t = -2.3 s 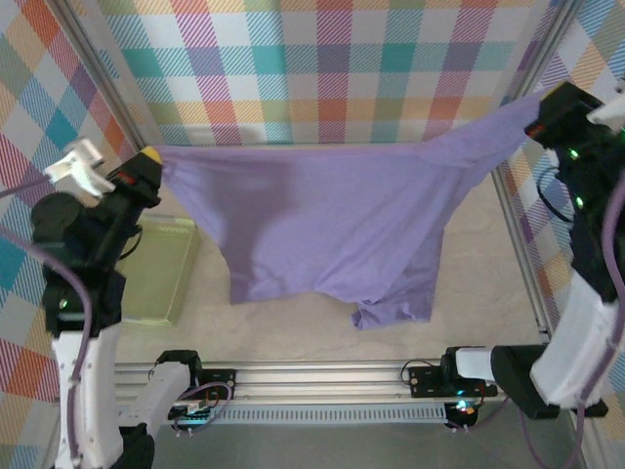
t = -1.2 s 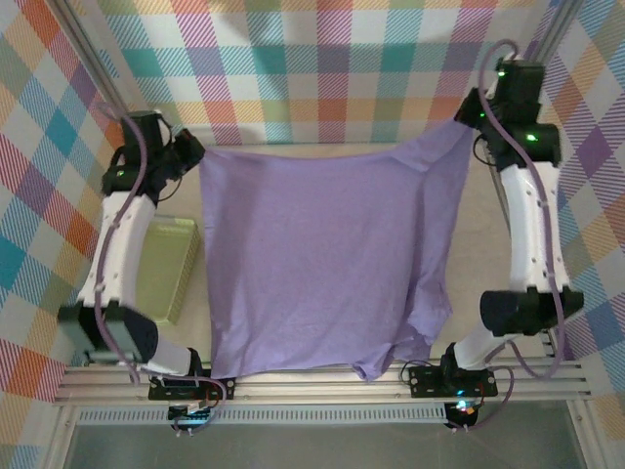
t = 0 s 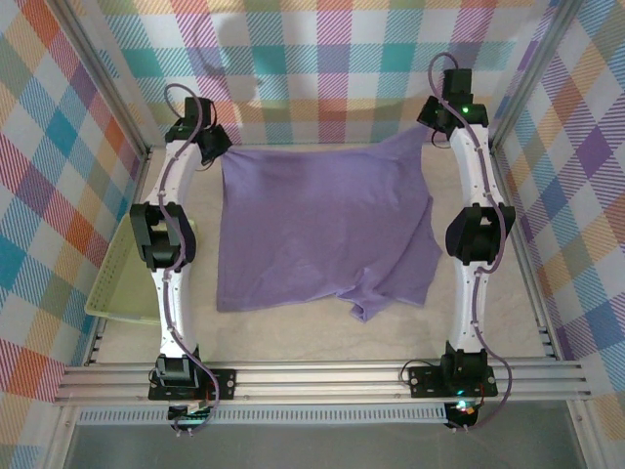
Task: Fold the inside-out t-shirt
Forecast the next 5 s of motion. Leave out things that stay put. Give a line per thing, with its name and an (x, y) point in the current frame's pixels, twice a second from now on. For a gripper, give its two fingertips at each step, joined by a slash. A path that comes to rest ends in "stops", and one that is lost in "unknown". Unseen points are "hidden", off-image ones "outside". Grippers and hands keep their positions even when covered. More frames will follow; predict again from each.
purple t-shirt: (327, 226) (327, 233) (327, 240) (327, 245) (327, 245) (327, 245) (326, 244) (328, 244) (334, 236) stops
robot's left gripper: (219, 148)/(219, 148) (222, 182)/(222, 182) (220, 211)/(221, 211) (212, 223)/(221, 217) (236, 223)/(248, 216) (247, 210)/(262, 202) (245, 195)/(258, 186) (242, 196)/(256, 187) (241, 189)/(258, 178) (220, 237)/(246, 224) (214, 304)/(239, 295)
robot's right gripper: (433, 116)/(434, 116) (434, 166)/(435, 167) (433, 201)/(434, 201) (430, 205)/(444, 214) (403, 232)/(421, 240) (413, 195)/(426, 202) (409, 182)/(416, 186) (423, 191)/(430, 197) (422, 170)/(432, 179) (429, 207)/(446, 220) (422, 267)/(439, 279)

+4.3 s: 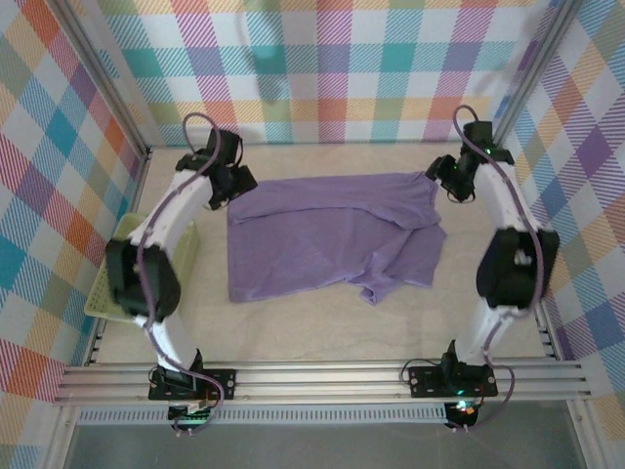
purple t-shirt: (336, 233) (336, 233) (337, 233) (341, 235) (345, 238) (347, 239) stops
robot's left gripper: (223, 199)/(247, 186) (211, 292)/(237, 281) (219, 300)/(242, 293) (231, 293)/(241, 290) (236, 281)/(237, 281) (225, 273)/(225, 272) (222, 253)/(223, 253) (230, 254)/(230, 253) (231, 257)/(231, 257) (230, 255)/(231, 255) (223, 258)/(224, 258)
robot's right gripper: (431, 177)/(448, 190) (423, 262)/(440, 274) (419, 275)/(435, 287) (426, 284)/(427, 284) (439, 267)/(440, 268) (470, 247)/(470, 247) (438, 222)/(444, 226) (432, 253)/(448, 262) (432, 273)/(447, 283) (443, 273)/(444, 274) (462, 269)/(463, 269)

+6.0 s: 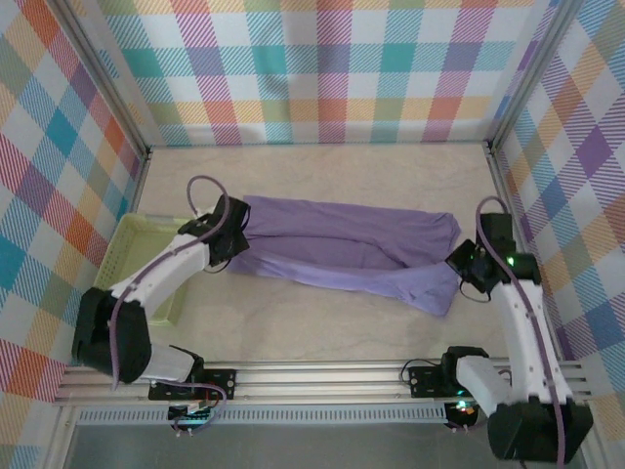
purple t-shirt: (350, 248) (349, 242) (348, 239) (348, 239) (344, 237) (339, 234) (339, 234) (339, 234) (335, 234) (357, 245) (365, 243)
robot's left gripper: (228, 246)/(228, 246) (232, 225)/(233, 225) (233, 228)/(239, 225) (222, 224)/(242, 216) (255, 235)/(273, 230) (234, 243)/(259, 234) (230, 231)/(260, 219) (226, 245)/(255, 232) (225, 247)/(253, 232) (243, 267)/(274, 253) (250, 261)/(277, 249)
robot's right gripper: (461, 264)/(462, 264) (464, 215)/(465, 215) (455, 221)/(460, 225) (439, 227)/(457, 240) (412, 247)/(430, 257) (418, 236)/(437, 249) (425, 218)/(455, 234) (416, 231)/(444, 244) (414, 234)/(419, 236) (444, 224)/(447, 225) (435, 198)/(437, 198)

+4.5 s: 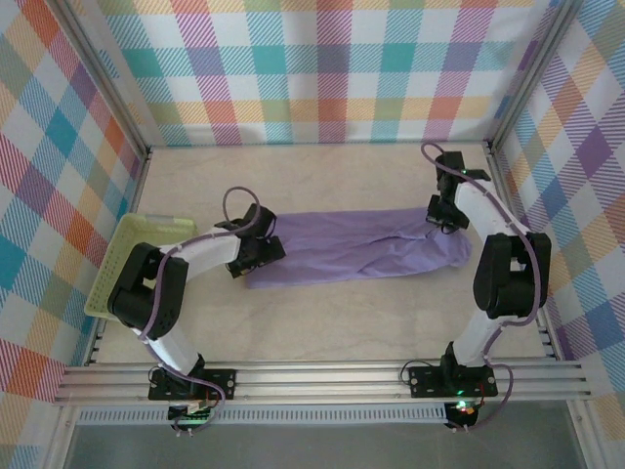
purple t-shirt: (357, 245) (365, 243) (345, 245) (331, 247) (328, 248) (324, 249) (319, 249) (314, 249) stops
robot's left gripper: (244, 267)/(274, 254) (250, 261)/(277, 249) (262, 267)/(282, 259) (265, 270)/(280, 265) (265, 270)/(277, 266) (266, 270)/(276, 266) (266, 270)/(275, 267) (267, 271)/(275, 268) (249, 269)/(265, 263) (283, 239)/(307, 237) (235, 235)/(251, 231)
robot's right gripper: (445, 224)/(447, 224) (434, 198)/(437, 198) (370, 208)/(372, 207) (333, 216)/(336, 216) (318, 221)/(321, 220) (305, 220)/(308, 220) (293, 228)/(295, 228) (283, 232)/(292, 233) (293, 219)/(313, 219) (350, 244)/(369, 247) (348, 249)/(366, 253)

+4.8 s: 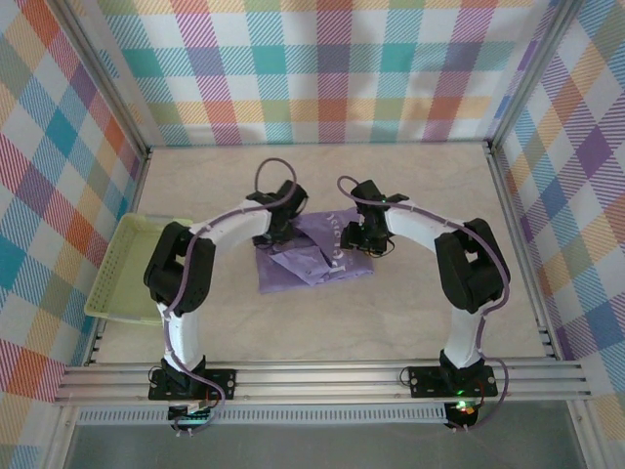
robot's left gripper: (260, 236)/(276, 234) (237, 231)/(257, 227) (272, 256)/(297, 255) (242, 284)/(252, 281) (252, 223)/(269, 217) (259, 231)/(275, 224) (257, 217)/(264, 213) (248, 227)/(266, 218) (259, 231)/(274, 223) (261, 221)/(267, 218) (252, 218)/(260, 213)
robot's right gripper: (347, 247)/(365, 250) (348, 249)/(366, 252) (349, 248)/(367, 251) (352, 248)/(371, 252) (347, 241)/(365, 243) (347, 243)/(365, 244) (352, 255)/(371, 256) (353, 257)/(372, 258) (352, 257)/(372, 258) (354, 261)/(374, 262) (356, 261)/(375, 263)

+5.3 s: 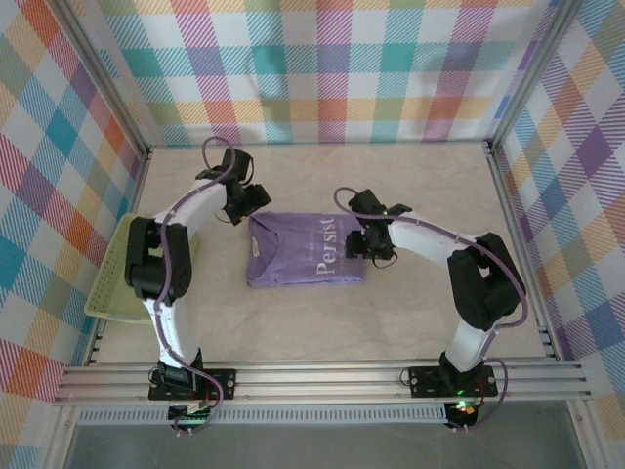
purple t-shirt: (306, 249) (306, 249) (320, 260) (326, 272) (328, 278) (328, 278) (329, 279) (330, 279) (330, 281) (328, 258) (324, 219)
robot's left gripper: (246, 216)/(265, 204) (261, 265)/(281, 257) (272, 241)/(288, 237) (283, 220)/(314, 219) (259, 256)/(282, 246) (273, 255)/(287, 249) (274, 255)/(284, 252) (283, 252)/(292, 249) (297, 247)/(298, 246) (284, 218)/(284, 217) (274, 157)/(274, 156)
robot's right gripper: (353, 253)/(374, 254) (325, 219)/(343, 220) (352, 268)/(371, 270) (349, 261)/(371, 264) (343, 233)/(364, 234) (342, 239)/(360, 240) (351, 240)/(358, 241) (344, 245)/(347, 246) (349, 250)/(350, 251) (351, 220)/(351, 220) (356, 151)/(357, 151)

